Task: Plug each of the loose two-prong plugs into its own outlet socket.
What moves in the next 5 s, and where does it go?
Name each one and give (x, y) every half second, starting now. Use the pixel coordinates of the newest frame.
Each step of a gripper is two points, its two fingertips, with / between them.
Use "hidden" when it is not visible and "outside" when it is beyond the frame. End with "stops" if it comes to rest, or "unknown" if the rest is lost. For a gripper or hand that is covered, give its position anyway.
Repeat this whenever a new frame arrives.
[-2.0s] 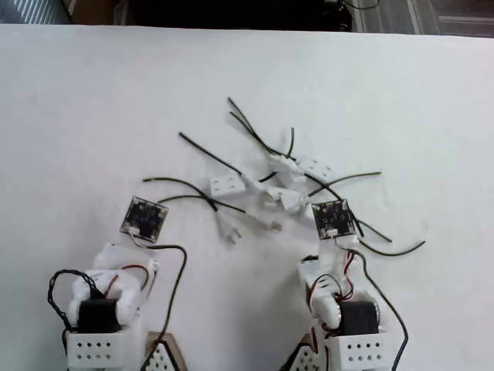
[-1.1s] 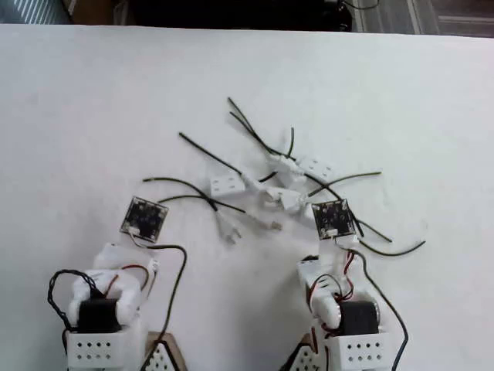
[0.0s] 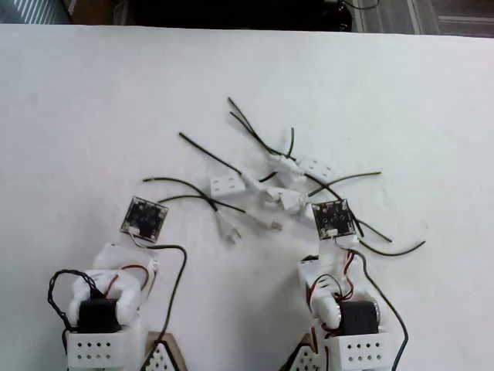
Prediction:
right gripper: (311, 257)/(317, 256) (309, 255)/(315, 254) (311, 253)/(321, 249) (300, 255)/(318, 241) (272, 243)/(293, 224) (249, 237)/(271, 217) (242, 227)/(264, 206) (250, 223)/(271, 202) (257, 225)/(277, 205) (258, 226)/(273, 209) (258, 226)/(269, 213)

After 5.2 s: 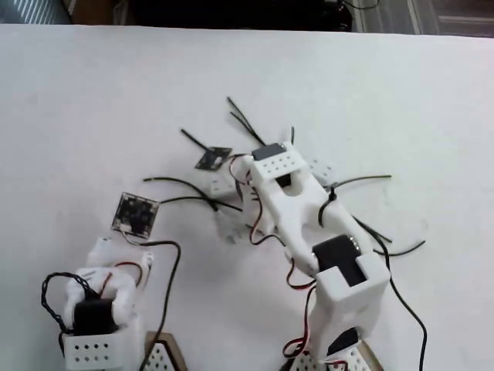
white two-prong plug with black cord: (261, 220) (261, 220) (261, 219) (266, 216) (253, 216) (222, 217) (201, 221) (211, 218) (240, 196) (268, 175) (298, 163)
left gripper: (128, 255)/(134, 257) (128, 255)/(134, 257) (128, 255)/(134, 257) (128, 252)/(134, 254) (117, 210)/(123, 211) (119, 170)/(128, 170) (150, 170)/(170, 173) (166, 173)/(194, 183) (156, 174)/(183, 187) (146, 174)/(172, 191) (170, 170)/(193, 194)
right gripper: (259, 226)/(268, 215) (258, 227)/(266, 216) (259, 225)/(267, 214) (265, 224)/(273, 213) (254, 228)/(263, 218) (222, 227)/(232, 219) (194, 225)/(206, 219) (202, 220)/(216, 217) (231, 197)/(244, 198) (260, 174)/(272, 180) (290, 160)/(301, 169)

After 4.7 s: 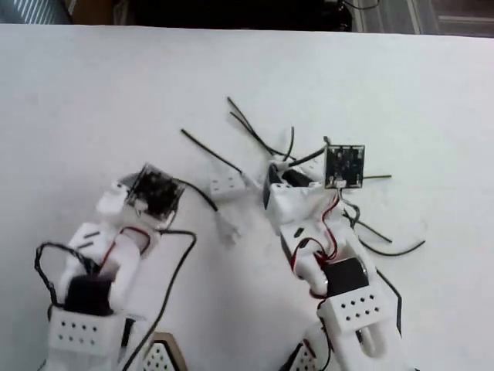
white two-prong plug with black cord: (279, 166) (310, 162) (310, 162) (310, 162) (310, 162) (310, 162) (306, 162) (266, 180) (222, 199) (202, 202) (183, 206)
white outlet socket with black cord: (229, 185) (229, 185) (232, 180) (233, 177) (222, 175) (200, 182) (195, 203) (192, 208) stops
white two-prong plug with straight black cord: (252, 182) (252, 182) (252, 182) (250, 182) (246, 184) (225, 189) (221, 205) stops
white two-prong plug with curved black cord: (226, 227) (226, 227) (226, 227) (226, 227) (226, 227) (226, 229) (227, 237) stops
left gripper: (142, 175)/(168, 193) (189, 166)/(210, 194) (207, 165)/(223, 191) (218, 165)/(229, 189) (210, 165)/(216, 190) (185, 172)/(193, 198) (178, 197)/(191, 220) (130, 209)/(155, 224) (86, 219)/(120, 223) (90, 225)/(123, 227) (94, 232)/(127, 231)
right gripper: (272, 165)/(283, 172) (302, 156)/(313, 167) (302, 156)/(313, 167) (302, 156)/(313, 167) (302, 156)/(313, 167) (301, 156)/(312, 167) (298, 156)/(309, 168) (258, 176)/(271, 182) (214, 197)/(229, 197) (194, 203)/(209, 201) (174, 209)/(188, 205)

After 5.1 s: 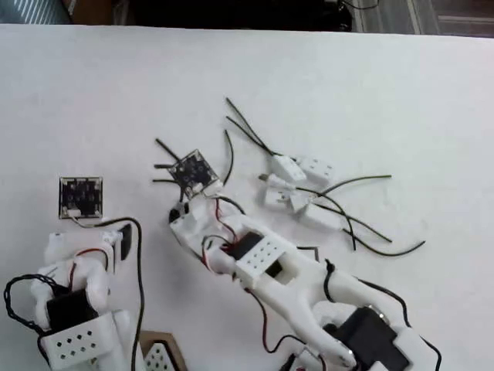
white two-prong plug with black cord: (183, 206) (180, 204) (178, 204) (176, 204) (178, 206) (178, 207) (178, 207) (179, 206) (179, 203) (179, 200) (164, 188)
white outlet socket with black cord: (190, 209) (190, 209) (189, 208) (188, 206) (188, 206) (188, 206) (188, 206) (188, 206) (188, 206) (190, 205) (175, 196)
white two-prong plug with straight black cord: (221, 208) (221, 208) (220, 207) (219, 206) (219, 206) (219, 206) (219, 206) (219, 206) (219, 206) (221, 204) (207, 190)
left gripper: (94, 232)/(127, 231) (94, 232)/(127, 231) (95, 233)/(127, 233) (95, 233)/(127, 233) (95, 233)/(127, 233) (103, 231)/(136, 234) (124, 225)/(159, 238) (148, 215)/(182, 237) (167, 205)/(190, 228) (177, 203)/(191, 221) (162, 193)/(176, 210)
right gripper: (174, 209)/(188, 205) (173, 208)/(186, 202) (171, 210)/(185, 202) (172, 211)/(186, 202) (177, 210)/(196, 197) (190, 205)/(212, 193) (213, 197)/(237, 189) (231, 191)/(258, 185) (241, 186)/(267, 182) stops

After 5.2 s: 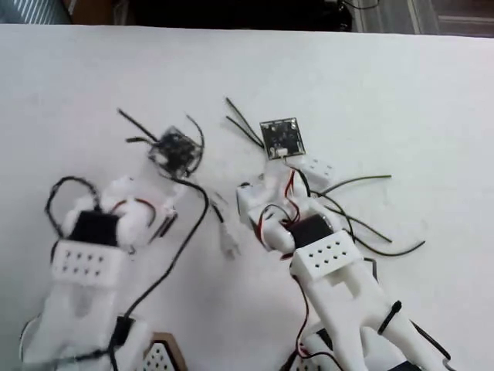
white two-prong plug with black cord: (157, 182) (140, 181) (140, 168) (154, 135) (176, 122) (182, 122) stops
white outlet socket with black cord: (167, 192) (152, 179) (151, 165) (163, 134) (182, 124) (188, 124) stops
white two-prong plug with straight black cord: (200, 183) (195, 198) (210, 236) (206, 227) (205, 226) (205, 226) (205, 226) (205, 226) (205, 226) (204, 226) (200, 226)
left gripper: (154, 189)/(169, 205) (140, 181)/(157, 198) (139, 164)/(156, 180) (154, 132)/(168, 145) (173, 124)/(187, 135) (169, 122)/(192, 134) (133, 153)/(164, 158) (99, 190)/(135, 188) (99, 219)/(136, 214) (102, 222)/(138, 218) (103, 223)/(139, 220)
right gripper: (243, 185)/(269, 181) (243, 185)/(269, 181) (243, 185)/(269, 181) (243, 185)/(269, 181) (244, 187)/(270, 183) (245, 187)/(270, 183) (227, 214)/(250, 203) (206, 243)/(226, 224) (194, 247)/(214, 227) (194, 243)/(213, 224) (193, 242)/(212, 223)

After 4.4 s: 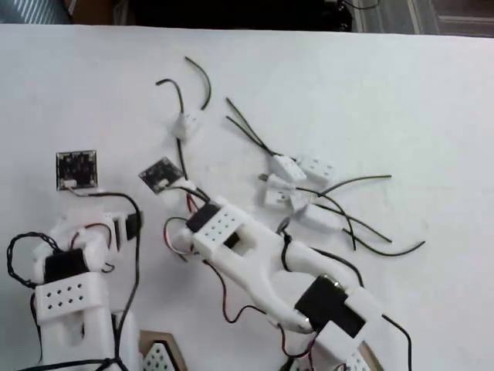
right gripper: (194, 243)/(213, 224) (194, 242)/(212, 223) (193, 240)/(210, 222) (197, 238)/(214, 219) (203, 235)/(221, 217) (205, 237)/(223, 219) (204, 239)/(221, 222) (210, 237)/(224, 223) (215, 235)/(227, 223) stops

